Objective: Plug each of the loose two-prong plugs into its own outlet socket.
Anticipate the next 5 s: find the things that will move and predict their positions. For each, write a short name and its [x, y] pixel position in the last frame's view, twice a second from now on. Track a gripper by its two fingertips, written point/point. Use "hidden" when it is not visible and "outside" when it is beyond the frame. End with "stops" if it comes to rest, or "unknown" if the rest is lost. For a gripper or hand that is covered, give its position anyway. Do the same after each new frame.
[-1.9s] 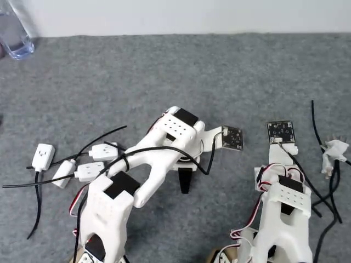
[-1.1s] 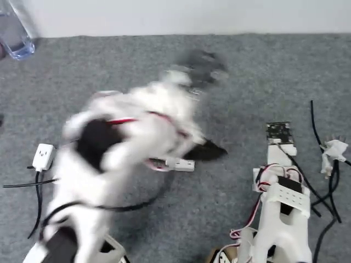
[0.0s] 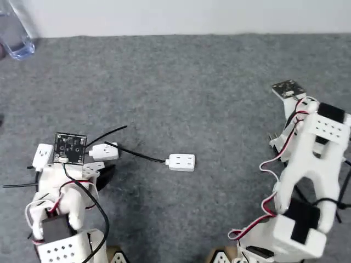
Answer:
white two-prong plug with black cord: [278, 147] [278, 147] [278, 147] [278, 147] [278, 147] [278, 147] [278, 147] [277, 147] [274, 147] [261, 150] [244, 152]
left gripper: [116, 165]/[81, 155] [123, 168]/[89, 156] [127, 170]/[93, 156] [127, 171]/[94, 157] [127, 171]/[94, 157] [127, 171]/[94, 157] [127, 171]/[94, 157] [127, 170]/[93, 156] [125, 166]/[90, 155] [126, 159]/[88, 152] [151, 165]/[112, 147]
right gripper: [274, 149]/[291, 145] [270, 151]/[287, 145] [268, 152]/[285, 146] [268, 152]/[285, 146] [267, 153]/[284, 146] [270, 152]/[284, 146] [270, 153]/[284, 146] [269, 154]/[283, 147] [271, 155]/[279, 146] [262, 156]/[266, 147] [240, 165]/[244, 158]

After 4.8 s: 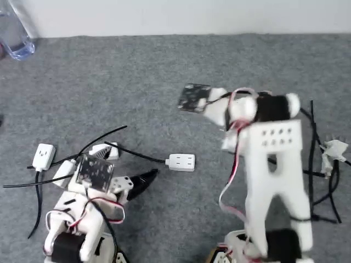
white two-prong plug with black cord: [244, 152] hidden hidden [222, 193] hidden hidden hidden hidden hidden hidden hidden
left gripper: [158, 170]/[111, 147] [136, 156]/[114, 146] [135, 154]/[129, 151] [93, 141]/[87, 140] [100, 136]/[94, 135] [116, 133]/[110, 132] [133, 131]/[126, 131] [143, 131]/[137, 130] [144, 135]/[137, 134] [151, 145]/[143, 142] [153, 147]/[145, 144]
right gripper: [247, 157]/[251, 150] [227, 182]/[230, 175] [221, 198]/[224, 191] [224, 198]/[228, 191] [214, 186]/[218, 179] [202, 171]/[207, 165] [190, 160]/[195, 154] [179, 155]/[184, 149] [170, 158]/[176, 152] [169, 160]/[173, 153] [168, 160]/[172, 153]

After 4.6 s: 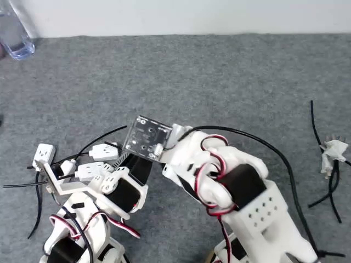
left gripper: [152, 147]/[144, 144] [153, 147]/[145, 144] [153, 148]/[145, 144] [153, 148]/[146, 145] [152, 149]/[144, 146] [150, 150]/[142, 147] [149, 149]/[141, 146] [147, 149]/[140, 145] [147, 148]/[139, 144] [139, 142]/[132, 140] [103, 124]/[97, 124]
right gripper: [169, 160]/[173, 153] [168, 160]/[172, 153] [167, 160]/[171, 153] [166, 161]/[170, 153] [166, 164]/[170, 156] [166, 166]/[169, 159] [168, 167]/[172, 160] [170, 168]/[174, 161] [172, 168]/[176, 161] [176, 162]/[180, 155] [202, 146]/[207, 139]

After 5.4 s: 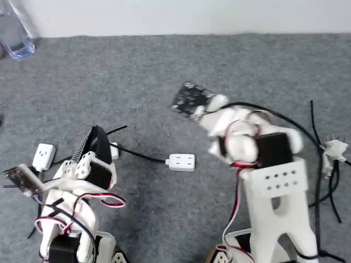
white two-prong plug with black cord: hidden hidden [212, 151] [206, 157] [209, 152] [206, 153] [203, 155] [202, 156] hidden hidden hidden
left gripper: [99, 126]/[93, 127] [97, 134]/[92, 134] [85, 140]/[80, 141] [69, 142]/[65, 144] [69, 142]/[65, 144] [70, 144]/[66, 145] [70, 144]/[66, 145] [70, 144]/[66, 145] [73, 141]/[67, 142] [75, 138]/[69, 139] [78, 134]/[71, 135]
right gripper: [225, 141]/[230, 135] [224, 149]/[228, 142] [220, 157]/[224, 151] [214, 164]/[218, 157] [216, 159]/[219, 153] [211, 160]/[214, 153] [208, 161]/[211, 154] [206, 161]/[210, 155] stops

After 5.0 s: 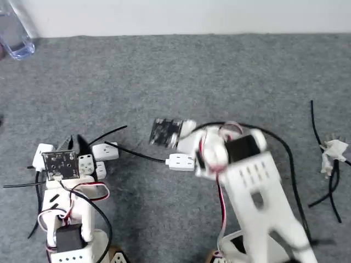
left gripper: [78, 134]/[71, 135] [96, 128]/[88, 131] [117, 132]/[106, 133] [143, 154]/[127, 148] [162, 169]/[144, 158] [155, 158]/[147, 155] stops
right gripper: [205, 161]/[208, 153] [187, 170]/[191, 163] [177, 176]/[180, 169] [176, 177]/[179, 170] [175, 180]/[178, 173] [172, 189]/[174, 182] [173, 189]/[175, 182] [173, 187]/[175, 180] stops

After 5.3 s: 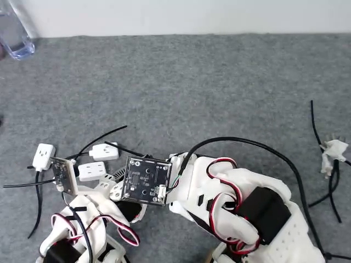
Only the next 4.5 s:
white two-prong plug with black cord: hidden hidden hidden [218, 136] [202, 137] [195, 142] [201, 143] [203, 145] [200, 148] [198, 148]
left gripper: [154, 157]/[148, 155] [139, 155]/[133, 154] [101, 148]/[96, 149] [66, 148]/[62, 150] [55, 169]/[51, 170] [54, 177]/[50, 179] stops
right gripper: [175, 187]/[177, 180] [184, 179]/[186, 171] [207, 158]/[208, 150] [221, 140]/[222, 133] [206, 141]/[206, 133] [199, 146]/[198, 138] [204, 147]/[204, 139] [206, 148]/[206, 141] [203, 152]/[203, 144] [202, 152]/[201, 145]

